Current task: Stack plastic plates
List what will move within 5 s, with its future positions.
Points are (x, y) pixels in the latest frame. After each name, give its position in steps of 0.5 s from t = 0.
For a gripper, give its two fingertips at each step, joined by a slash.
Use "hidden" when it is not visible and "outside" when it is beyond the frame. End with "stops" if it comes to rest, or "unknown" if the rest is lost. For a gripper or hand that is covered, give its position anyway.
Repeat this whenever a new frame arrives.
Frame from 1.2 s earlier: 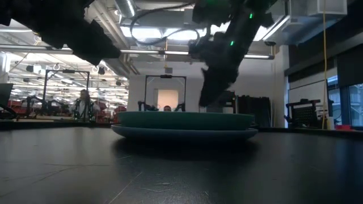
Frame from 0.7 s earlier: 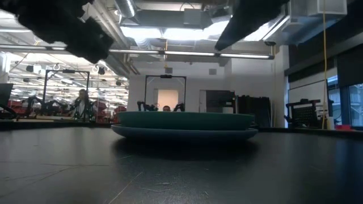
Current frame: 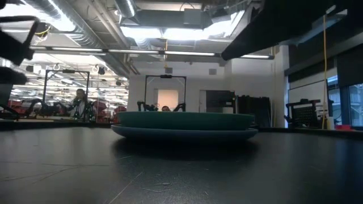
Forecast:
translucent orange plastic plate: hidden hidden hidden hidden (159, 69) (173, 85) (182, 108) hidden hidden hidden hidden
left gripper: outside outside outside outside (146, 50)/(143, 53) (156, 69)/(154, 72) (163, 72)/(159, 76) (147, 50)/(144, 54) (127, 36)/(126, 40) (113, 30)/(111, 33) (102, 24)/(100, 27)
right gripper: (222, 56)/(225, 60) (222, 56)/(225, 60) (221, 56)/(225, 60) (221, 56)/(225, 60) (221, 56)/(225, 60) (221, 56)/(225, 60) (221, 56)/(225, 60) (226, 61)/(230, 64) (240, 58)/(243, 62) (258, 50)/(259, 54) (275, 54)/(276, 57)

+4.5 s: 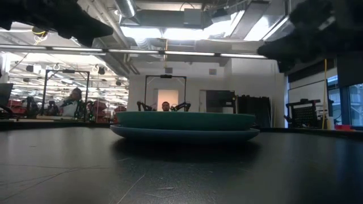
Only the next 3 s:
left gripper: (113, 30)/(111, 33) (102, 24)/(100, 27) (91, 23)/(90, 27) (86, 41)/(84, 44) (90, 44)/(89, 47) stops
right gripper: (258, 50)/(259, 54) (275, 54)/(276, 57) (288, 57)/(290, 60) stops

